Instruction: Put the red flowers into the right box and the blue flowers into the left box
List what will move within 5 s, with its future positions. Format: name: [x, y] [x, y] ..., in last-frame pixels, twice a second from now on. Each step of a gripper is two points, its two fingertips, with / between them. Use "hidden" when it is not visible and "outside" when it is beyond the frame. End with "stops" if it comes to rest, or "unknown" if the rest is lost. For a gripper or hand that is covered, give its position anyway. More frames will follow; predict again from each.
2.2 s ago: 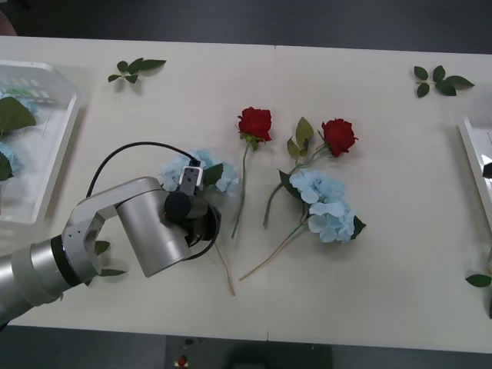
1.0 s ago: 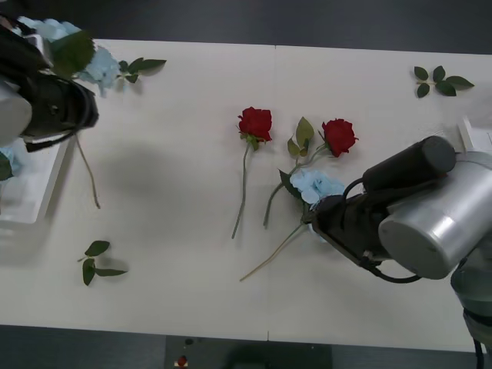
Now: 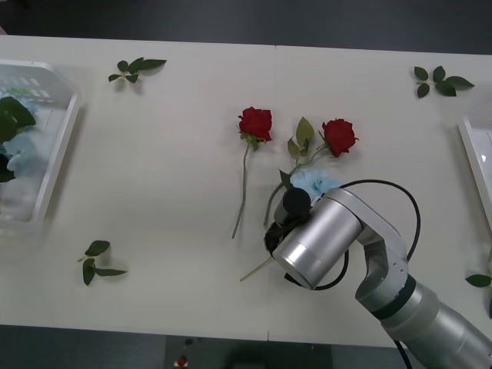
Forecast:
blue hydrangea flower: [9, 163] [19, 160] [19, 160] [19, 160] [19, 160] [19, 160] [19, 160] [19, 160] hidden hidden hidden
blue hydrangea flower: [311, 217] [311, 217] [316, 221] [336, 198] [336, 146] [320, 96] [296, 52] [284, 36] [284, 36] [284, 34] [279, 34]
robot's left gripper: outside outside outside [32, 96]/outside [140, 91]/[108, 96] [178, 117]/[146, 111] [218, 127]/[188, 121] [261, 110]/[224, 111] [291, 121]/[258, 120] [280, 121]/[280, 121] [275, 122]/[275, 122]
robot's right gripper: [270, 239]/[306, 263] [272, 245]/[300, 264] [286, 254]/[287, 254] [307, 240]/[307, 240] [318, 205]/[318, 205] [295, 152]/[295, 152] [272, 94]/[272, 94] [264, 75]/[265, 75] [264, 75]/[265, 75] [265, 75]/[265, 76] [259, 71]/[270, 79]

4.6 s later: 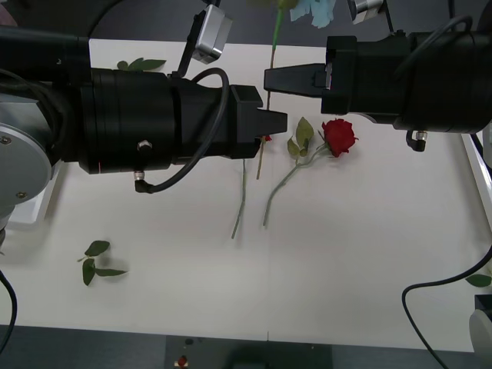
blue hydrangea flower: [284, 33] [278, 34] [134, 27] hidden hidden hidden [6, 137] stops
robot's left gripper: [282, 122]/[281, 122] [274, 120]/[273, 120] [152, 68]/[152, 68] outside outside outside outside outside [48, 93]/[9, 101] [155, 107]/[113, 107] [223, 136]/[182, 132]
robot's right gripper: [265, 75]/[265, 76] [257, 70]/[271, 80] [256, 68]/[272, 80] [296, 64]/[321, 83] [316, 96]/[348, 127] [312, 134]/[346, 167] [290, 143]/[323, 176] [292, 155]/[323, 184] [291, 164]/[319, 191] [289, 166]/[315, 190] [300, 180]/[302, 181]

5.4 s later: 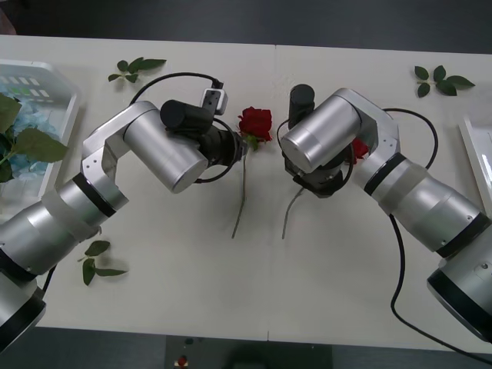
red rose with leaves: [326, 168] [368, 132] hidden hidden hidden hidden hidden hidden hidden hidden hidden
red rose with bare stem: [251, 158] [251, 158] [251, 158] [251, 158] [251, 158] [254, 159] [264, 141] [300, 80] [338, 38] [367, 22] [367, 22]
robot's left gripper: [245, 147]/[206, 141] [256, 161]/[220, 149] [258, 162]/[223, 148] [270, 163]/[235, 151] [266, 164]/[235, 154] [255, 166]/[247, 163] [256, 156]/[256, 156] [303, 78]/[303, 78] outside outside outside
robot's right gripper: [308, 181]/[308, 182] [354, 144]/[354, 144] outside outside outside outside outside outside [466, 141]/outside [456, 137]/[460, 110] [399, 99]/[405, 100]

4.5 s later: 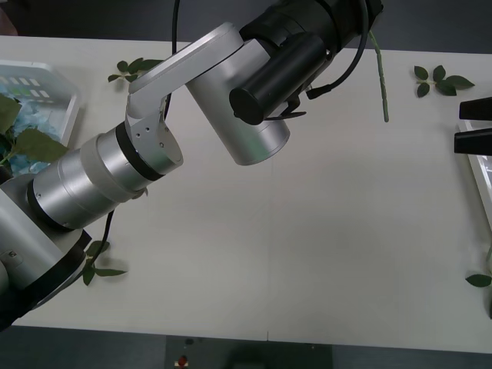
red rose with bare stem: [367, 22] [367, 22] [367, 22] [366, 22] [365, 25] [381, 25] [462, 30] [490, 17] hidden hidden hidden
robot's left gripper: outside outside outside outside outside outside outside outside [163, 74]/[131, 67] [155, 120]/[121, 91] [211, 91]/[181, 94]
robot's right gripper: [456, 137]/[460, 110] [399, 99]/[405, 100] [376, 68]/[387, 80] [369, 63]/[372, 67] [363, 69]/[363, 69] [368, 66]/[368, 66] [455, 79]/[455, 79] outside outside outside outside

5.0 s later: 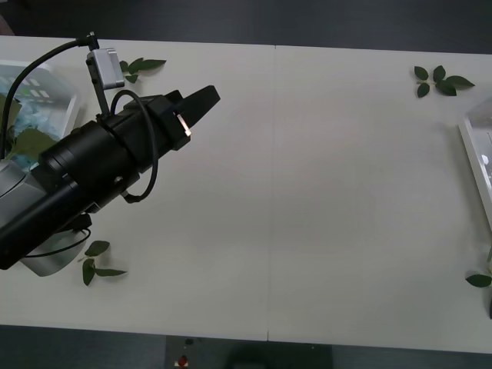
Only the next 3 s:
robot's left gripper: [211, 91]/[181, 94] [219, 121]/[177, 116] [203, 132]/[172, 101] [180, 147]/[170, 113] [174, 145]/[166, 104] [181, 155]/[176, 113] [181, 155]/[176, 113]
robot's right gripper: outside outside outside outside [472, 170]/[468, 113] [477, 179]/[465, 120] [470, 180]/[460, 125]

